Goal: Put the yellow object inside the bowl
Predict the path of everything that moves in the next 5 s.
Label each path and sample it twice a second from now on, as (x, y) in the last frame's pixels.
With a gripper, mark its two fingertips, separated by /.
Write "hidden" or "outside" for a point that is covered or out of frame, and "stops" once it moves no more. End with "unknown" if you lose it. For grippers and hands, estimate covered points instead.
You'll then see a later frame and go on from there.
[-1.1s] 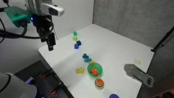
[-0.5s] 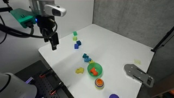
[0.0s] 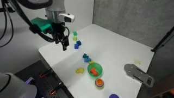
yellow toy animal: (80, 71) (80, 71) (80, 71) (80, 71) (80, 71) (80, 71) (80, 71) (81, 66) (87, 62) (95, 64) (96, 71)
gripper: (64, 51)/(57, 44) (72, 55)/(66, 49) (76, 61)/(71, 55) (79, 67)/(74, 61) (82, 69)/(77, 64) (81, 73)/(77, 67) (80, 73)/(78, 69) (82, 68)/(80, 66) (87, 62)/(85, 59) (96, 64)/(93, 61) (97, 62)/(92, 57)

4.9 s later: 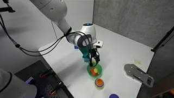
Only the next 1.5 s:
gripper: (97, 63)/(93, 58) (94, 57)/(89, 52) (87, 48)/(81, 43) (82, 43)/(75, 38)

